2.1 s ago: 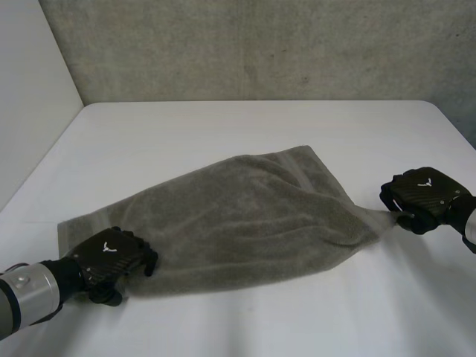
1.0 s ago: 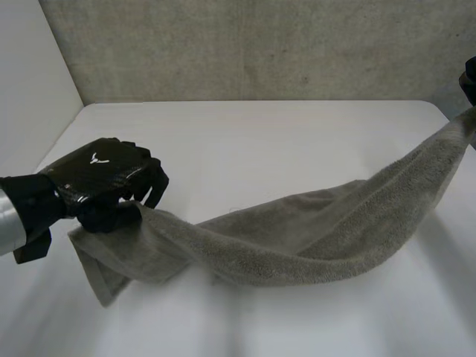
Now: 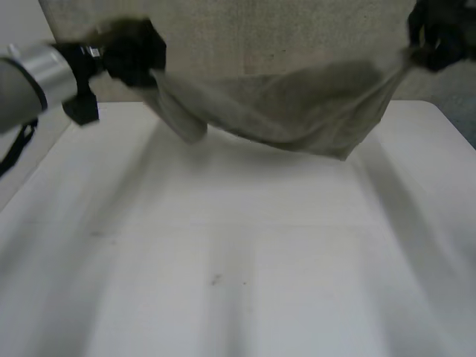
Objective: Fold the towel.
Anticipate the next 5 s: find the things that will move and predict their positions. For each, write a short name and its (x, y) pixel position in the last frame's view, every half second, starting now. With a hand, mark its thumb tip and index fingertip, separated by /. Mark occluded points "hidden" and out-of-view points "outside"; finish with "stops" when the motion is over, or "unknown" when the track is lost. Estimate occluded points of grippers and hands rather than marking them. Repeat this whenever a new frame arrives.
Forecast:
gray towel: (278, 108) (266, 193) (268, 213) (270, 214) (271, 215) (271, 215) (272, 215) (253, 191) (229, 162) (260, 130) (260, 74)
left hand: (152, 82)/(159, 72) (144, 164)/(154, 156) (141, 184)/(161, 141) (158, 236)/(180, 191) (170, 257)/(186, 220) (177, 252)/(190, 220) (170, 226)/(181, 208) (128, 171)/(139, 155) (79, 110)/(90, 92) (52, 39)/(61, 21) outside
right hand: (414, 57)/(414, 45) (412, 109)/(409, 98) (398, 149)/(393, 140) (396, 159)/(391, 149) (394, 165)/(389, 154) (388, 170)/(383, 160) (387, 171)/(382, 161) (422, 127)/(418, 115) (467, 72)/(463, 57) outside outside

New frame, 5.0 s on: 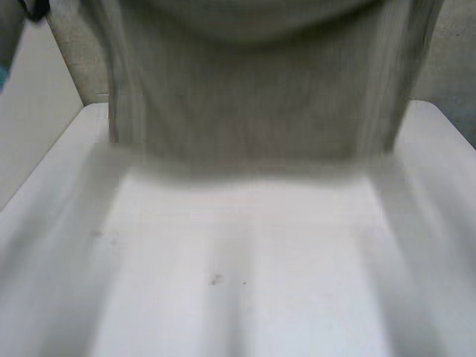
gray towel: (260, 74) (250, 139) (258, 175) (264, 192) (262, 193) (262, 196) (262, 196) (262, 196) (260, 198) (258, 201) (249, 205)
left hand: outside (136, 159)/(142, 148) (117, 197)/(125, 187) (109, 213)/(119, 200) (127, 179)/(136, 162) (141, 184)/(153, 135) (140, 170)/(152, 109) (141, 213)/(158, 144) (136, 210)/(150, 140) (131, 207)/(141, 136) (131, 208)/(141, 137)
right hand: outside (362, 161)/(353, 149) (419, 195)/(406, 184) (444, 207)/(430, 196) (401, 175)/(390, 161) (388, 176)/(364, 135) (395, 162)/(373, 113) (402, 229)/(387, 205) (314, 211)/(300, 189) (226, 194)/(212, 173) (256, 208)/(220, 158)

